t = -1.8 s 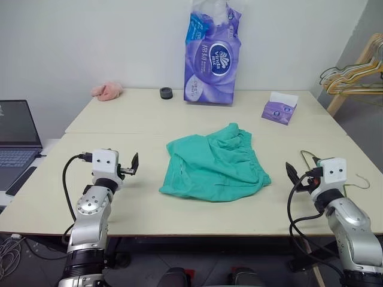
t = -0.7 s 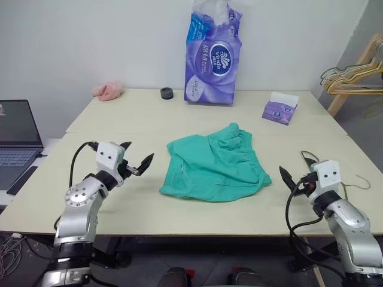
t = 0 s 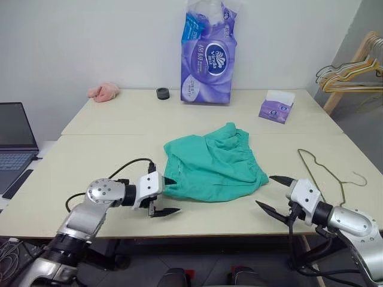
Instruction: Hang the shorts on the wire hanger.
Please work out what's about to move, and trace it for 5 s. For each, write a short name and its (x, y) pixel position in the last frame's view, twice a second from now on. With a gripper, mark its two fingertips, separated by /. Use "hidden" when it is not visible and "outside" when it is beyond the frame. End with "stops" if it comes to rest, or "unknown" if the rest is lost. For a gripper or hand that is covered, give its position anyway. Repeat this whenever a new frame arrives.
teal shorts: (212, 166) (212, 166) (213, 165) (212, 160) (210, 159) (205, 167) (207, 89) (208, 89) (203, 160) (201, 183) (205, 194)
green wire hanger: (329, 177) (328, 176) (327, 176) (324, 175) (323, 174) (325, 177) (327, 179) (317, 168) (315, 165) (318, 168) (318, 168)
left gripper: (177, 183)/(181, 209) (181, 188)/(183, 202) (184, 187)/(184, 191) (180, 168)/(180, 173) (177, 167)/(178, 172) (160, 189)/(161, 193) outside (162, 147)/(162, 151) (149, 204)/(150, 210) (144, 245)/(146, 250) (151, 244)/(144, 260)
right gripper: (255, 200)/(269, 177) (257, 201)/(270, 177) (258, 199)/(268, 174) (252, 189)/(255, 165) (248, 184)/(249, 171) (254, 186)/(254, 180) outside (249, 146)/(249, 143) (251, 181)/(251, 178) (257, 208)/(257, 203) (270, 225)/(267, 210)

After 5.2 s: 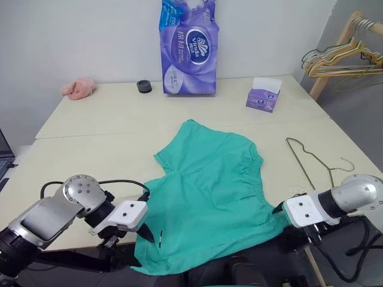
teal shorts: (206, 200) (206, 202) (204, 203) (202, 203) (203, 203) (203, 203) (203, 203) (202, 203) (201, 203) stops
green wire hanger: (318, 168) (318, 168) (314, 167) (310, 167) (313, 169) (304, 164) (267, 144) (238, 132) (228, 134) (224, 136) (222, 144)
left gripper: (154, 243)/(142, 266) (183, 198)/(177, 223) (210, 171)/(210, 196) (224, 160)/(225, 185) (221, 154)/(225, 177) (211, 145)/(218, 165) (200, 143)/(204, 163) (192, 141)/(197, 160) (193, 154)/(196, 170) (195, 162)/(196, 165) (192, 166)/(193, 168)
right gripper: (277, 235)/(272, 213) (288, 219)/(287, 197) (309, 195)/(320, 183) (318, 184)/(328, 179) (322, 181)/(325, 178) (314, 171)/(316, 168) (283, 144)/(283, 140) (258, 124)/(258, 121) (248, 124)/(248, 121) (244, 127)/(244, 122) (249, 140)/(255, 123)

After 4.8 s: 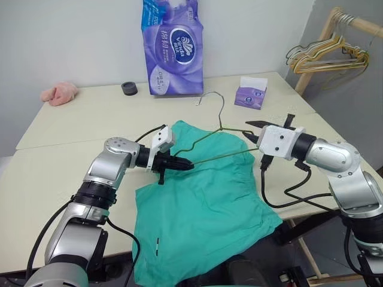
green wire hanger: (222, 140) (221, 149) (223, 156) (224, 164) (237, 173) (269, 190) (300, 206) (304, 213) (300, 214) (297, 202) (281, 191)
left gripper: (193, 164)/(194, 167) (190, 169)/(191, 171) (191, 172)/(191, 175) (191, 176)/(191, 179) (193, 173)/(194, 180) (195, 169)/(196, 178) (197, 165)/(199, 177) (198, 165)/(200, 179) (197, 166)/(200, 180) (197, 158)/(200, 171) (197, 147)/(201, 160)
right gripper: (242, 132)/(245, 122) (260, 151)/(269, 124) (257, 166)/(263, 148) (255, 181)/(257, 173) (263, 197)/(264, 193) (285, 222)/(286, 219) (308, 248)/(309, 245) (310, 261)/(312, 258) (307, 261)/(308, 258) (301, 243)/(303, 240) (284, 228)/(285, 225)

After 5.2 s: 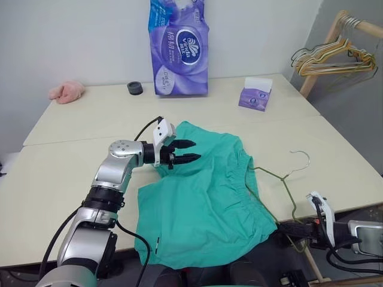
teal shorts: (201, 198) (202, 199) (200, 199) (194, 202) (193, 203) (192, 203) (194, 202) (194, 202) (203, 200) (212, 198) (220, 195)
green wire hanger: (272, 190) (267, 167) (252, 163) (227, 164) (219, 169) (214, 169) (218, 164) (215, 152) (214, 154) (213, 156) (213, 158)
left gripper: (196, 144)/(201, 156) (197, 142)/(203, 154) (212, 118)/(215, 143) (214, 138)/(209, 164) (195, 163)/(196, 180) (193, 170)/(195, 177) (195, 168)/(198, 175) (194, 159)/(197, 165) (193, 162)/(195, 167) (191, 164)/(194, 169) (190, 165)/(192, 170)
right gripper: (275, 227)/(276, 224) (267, 199)/(268, 197) (260, 197)/(262, 194) (248, 194)/(249, 191) (249, 193)/(250, 189) (247, 186)/(248, 182) (266, 199)/(272, 177) (262, 205)/(273, 191) (268, 194)/(276, 185) (275, 184)/(278, 178) (278, 175)/(280, 172)

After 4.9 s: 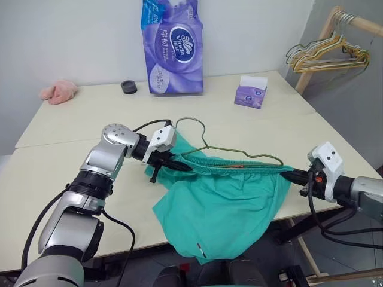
teal shorts: (220, 195) (217, 195) (218, 193) (227, 186) (228, 186) (228, 187) (227, 188) (227, 188) (226, 187) (228, 187) (232, 187)
green wire hanger: (212, 157) (213, 161) (213, 163) (218, 165) (221, 167) (222, 169) (222, 170) (221, 170) (221, 165) (224, 162) (230, 160)
left gripper: (191, 165)/(193, 170) (186, 167)/(187, 171) (186, 170)/(188, 174) (195, 172)/(197, 176) (199, 173)/(200, 177) (200, 175)/(202, 180) (199, 176)/(201, 180) (199, 175)/(201, 179) (197, 158)/(203, 175) (191, 152)/(196, 172) (185, 150)/(190, 165)
right gripper: (279, 174)/(281, 171) (274, 179)/(276, 175) (267, 163)/(269, 158) (244, 163)/(246, 159) (243, 177)/(246, 156) (263, 184)/(268, 161) (263, 183)/(267, 162) (261, 181)/(263, 170) (259, 179)/(261, 174) (263, 178)/(265, 174) (270, 179)/(271, 174)

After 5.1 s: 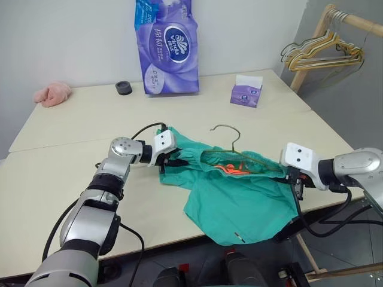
teal shorts: (232, 187) (232, 187) (232, 187) (232, 185) (235, 183) (238, 188) (262, 185) (311, 163) (343, 140) (353, 139) (360, 129)
green wire hanger: (232, 160) (232, 159) (232, 159) (236, 156) (241, 152) (241, 159) (293, 135) (367, 120) hidden hidden hidden
left gripper: (184, 150)/(189, 163) (182, 148)/(187, 161) (180, 143)/(186, 161) (178, 135)/(184, 155) (177, 126)/(183, 146) (190, 141)/(191, 162) (217, 123)/(221, 147) (275, 124)/(284, 154) (307, 95)/(323, 131) (324, 67)/(352, 100) (330, 60)/(358, 93)
right gripper: (271, 179)/(273, 174) (271, 179)/(273, 174) (270, 179)/(272, 174) (271, 178)/(273, 173) (274, 180)/(276, 176) (276, 182)/(279, 178) (310, 182)/(313, 179) (360, 168)/(363, 165) outside outside outside

